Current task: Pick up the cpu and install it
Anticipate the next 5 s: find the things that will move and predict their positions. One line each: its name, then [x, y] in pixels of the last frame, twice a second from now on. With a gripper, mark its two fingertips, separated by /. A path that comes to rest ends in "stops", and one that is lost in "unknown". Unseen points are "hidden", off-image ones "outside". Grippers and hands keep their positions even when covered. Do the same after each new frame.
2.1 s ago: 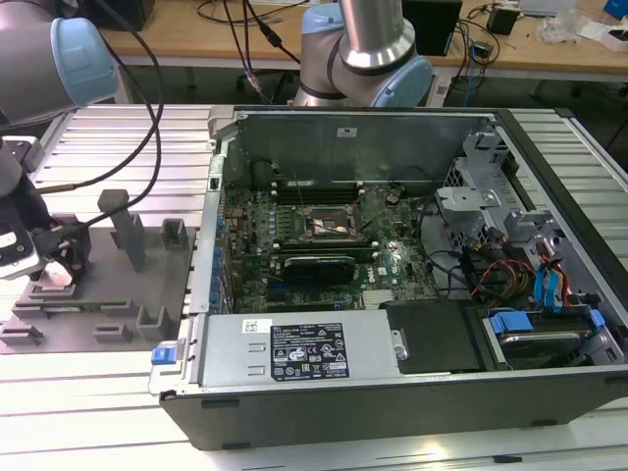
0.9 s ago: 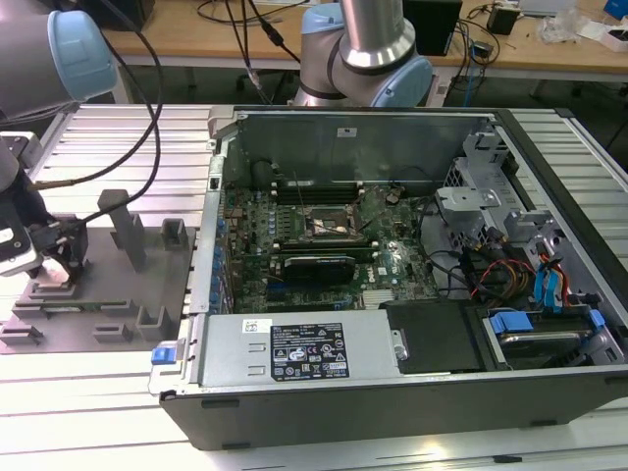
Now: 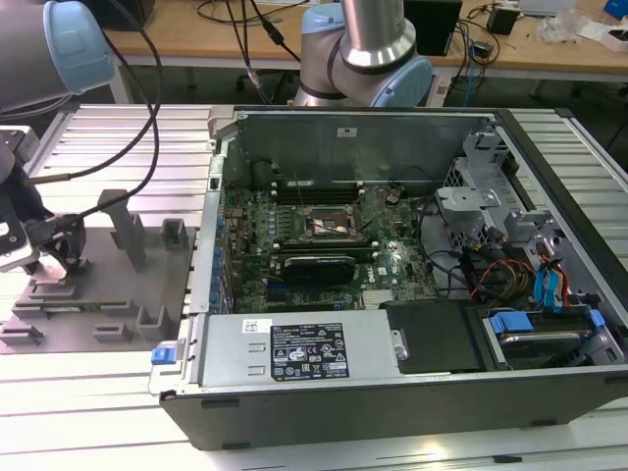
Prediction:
silver square CPU chip: [48, 270] [47, 269] [44, 265] [38, 259] [33, 253] [28, 247] [23, 242] [20, 238] [16, 234] [12, 229] [8, 224]
gripper: [73, 271]/[39, 271] [73, 270]/[39, 271] [72, 269]/[37, 269] [66, 261]/[31, 261] [63, 256]/[27, 256] [57, 247]/[19, 248] [53, 243]/[15, 243] [50, 239]/[12, 239] [48, 235]/[9, 235] [44, 230]/[5, 230] [41, 225]/[1, 225]

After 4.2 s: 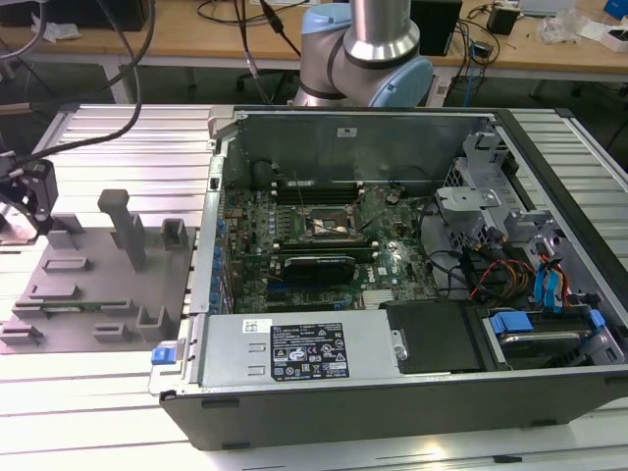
silver square CPU chip: [15, 232] [11, 227] [7, 222] [3, 217] [1, 208] hidden hidden hidden hidden hidden hidden
gripper: [46, 233]/[7, 233] [42, 227]/[3, 227] [39, 223]/outside [36, 217]/outside [29, 207]/outside [23, 199]/outside [18, 191]/outside [12, 183]/outside [7, 176]/outside [4, 171]/outside outside

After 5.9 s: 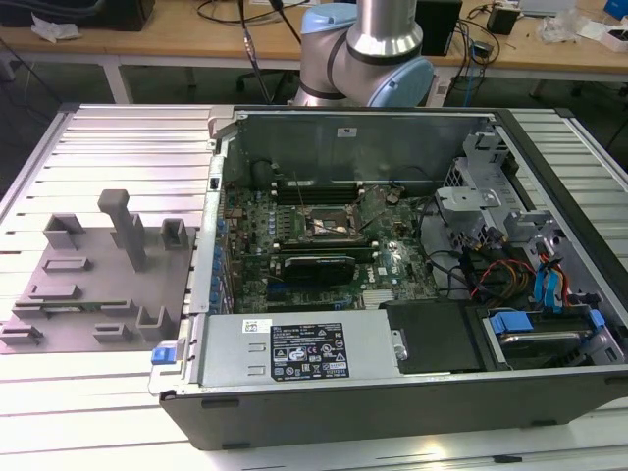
silver square CPU chip: hidden hidden hidden hidden hidden hidden hidden hidden [1, 120] [9, 120] [23, 121]
gripper: outside outside outside outside outside outside outside [12, 125]/outside [26, 125]/outside [40, 125]/outside [57, 126]/[6, 125]

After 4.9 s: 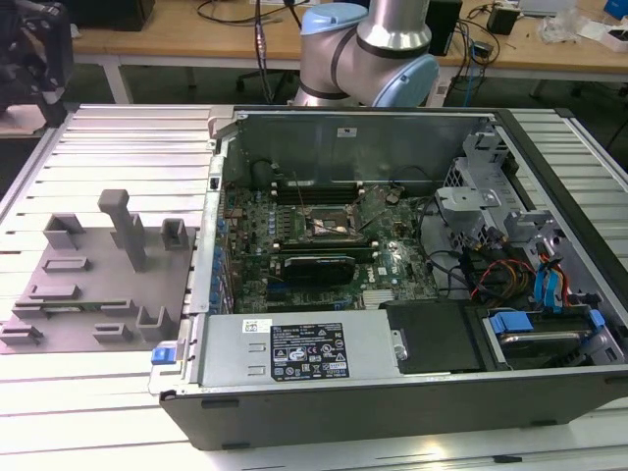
silver square CPU chip: [20, 121] [37, 121] [52, 121] [65, 121] [78, 121] [89, 121] [105, 121] [122, 121] [136, 121] [151, 121] [170, 121]
gripper: [53, 125]/[2, 124] [71, 126]/[21, 125] [84, 126]/[34, 125] [97, 126]/[48, 125] [111, 126]/[62, 125] [122, 126]/[73, 125] [137, 126]/[89, 125] [151, 126]/[102, 125] [164, 126]/[116, 125] [180, 126]/[132, 126] [197, 126]/[149, 126]

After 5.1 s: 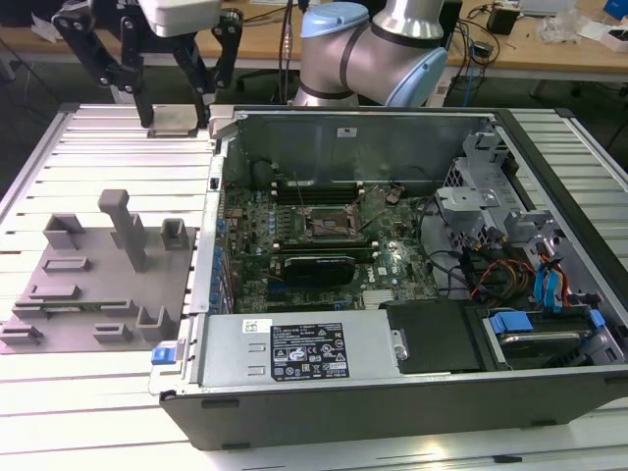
silver square CPU chip: [174, 121] [191, 121] [212, 121] [239, 121] [263, 121] [276, 125] [289, 130] [301, 134] [314, 138] [319, 141] [322, 146]
gripper: [199, 126]/[152, 126] [214, 126]/[167, 126] [232, 127]/[186, 126] [253, 127]/[206, 126] [285, 127]/[240, 126] [307, 128]/[262, 126] [330, 128]/[285, 127] [335, 128]/[290, 127] [335, 139]/[292, 138] [338, 145]/[295, 144] [341, 150]/[299, 149]

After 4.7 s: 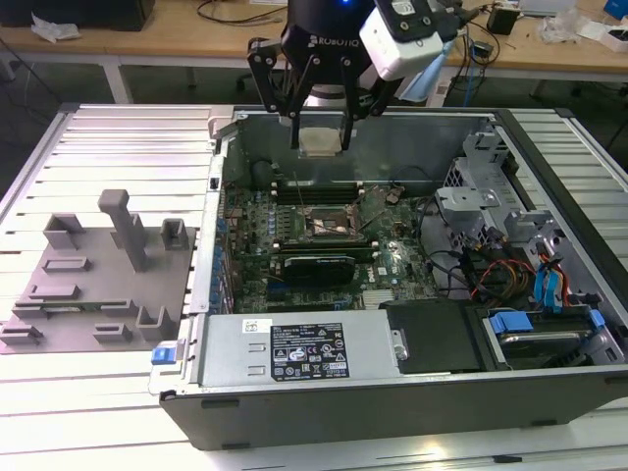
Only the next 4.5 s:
silver square CPU chip: [320, 142] [324, 149] [327, 155] [329, 161] [327, 165] [326, 169] [325, 174] [325, 178] [324, 182] [323, 185]
gripper: [339, 147]/[297, 146] [343, 152]/[301, 151] [346, 159]/[305, 158] [347, 165]/[307, 164] [346, 168]/[307, 167] [343, 172]/[306, 170] [341, 177]/[305, 176] [340, 182]/[305, 181] [339, 185]/[304, 184] [338, 189]/[304, 188]

